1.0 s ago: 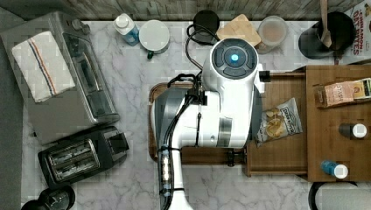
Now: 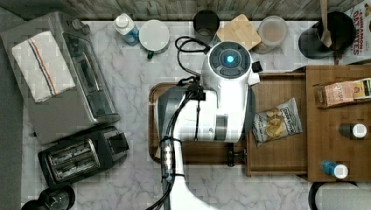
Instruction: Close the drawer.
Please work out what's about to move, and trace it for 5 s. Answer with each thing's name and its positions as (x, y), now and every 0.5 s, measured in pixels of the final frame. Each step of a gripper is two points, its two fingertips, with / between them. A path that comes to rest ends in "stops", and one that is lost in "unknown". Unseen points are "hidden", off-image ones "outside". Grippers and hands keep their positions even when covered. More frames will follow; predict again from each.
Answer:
wooden drawer with black handle: (277, 123) (277, 123) (277, 123) (277, 123) (277, 123) (278, 123) (285, 123) (298, 123) (316, 123) (332, 123) (333, 123)
gray bag of chips: (277, 122) (277, 122) (277, 122) (277, 122) (277, 122) (278, 122) (283, 122) (297, 122) hidden hidden hidden
gripper: (214, 97)/(210, 95) (220, 101)/(214, 101) (219, 112)/(214, 112) (213, 116)/(208, 117) (212, 119)/(207, 119) (219, 119)/(215, 120) (231, 122)/(227, 123) (247, 125)/(243, 125) (261, 120)/(257, 121) (281, 116)/(277, 117) (283, 116)/(278, 117)

